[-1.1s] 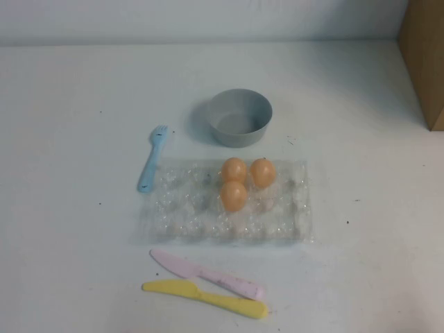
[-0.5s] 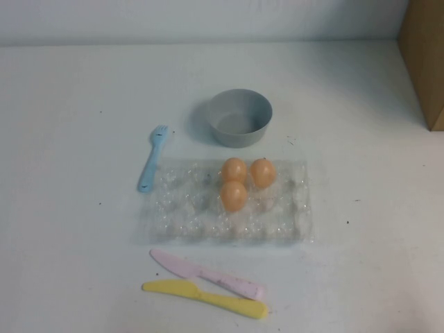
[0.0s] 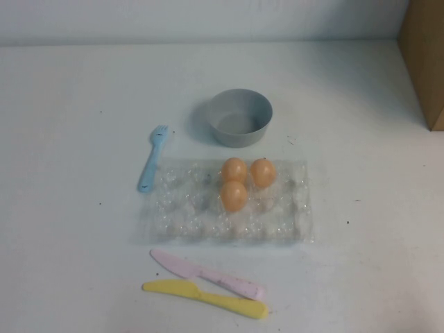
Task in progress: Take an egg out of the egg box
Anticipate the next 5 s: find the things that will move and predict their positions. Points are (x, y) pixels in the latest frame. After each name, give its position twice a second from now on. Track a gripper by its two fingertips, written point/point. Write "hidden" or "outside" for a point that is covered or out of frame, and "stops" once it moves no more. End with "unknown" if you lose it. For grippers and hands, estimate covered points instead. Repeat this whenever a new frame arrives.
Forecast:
brown egg: (263, 172) (263, 172) (263, 172) (263, 172) (263, 172) (263, 172) (263, 172) (263, 172) (263, 172) (263, 163) (252, 114)
robot's right gripper: outside outside outside outside (437, 193)/(437, 193) (342, 154)/(342, 152) (274, 174)/(273, 143) (260, 181)/(259, 152) (260, 188)/(259, 160) (264, 178)/(264, 157) (250, 121)/(254, 99)

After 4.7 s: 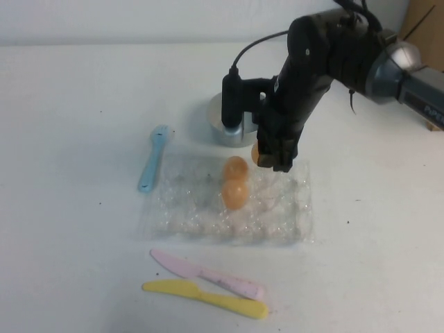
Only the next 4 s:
brown egg: (264, 153) (244, 89) (248, 115) (255, 119) stops
robot's right gripper: (264, 164)/(264, 143) (241, 99)/(248, 77) (241, 115)/(253, 93) (253, 79)/(257, 73) (325, 67)/(325, 67) (426, 177)/(426, 176) outside outside outside

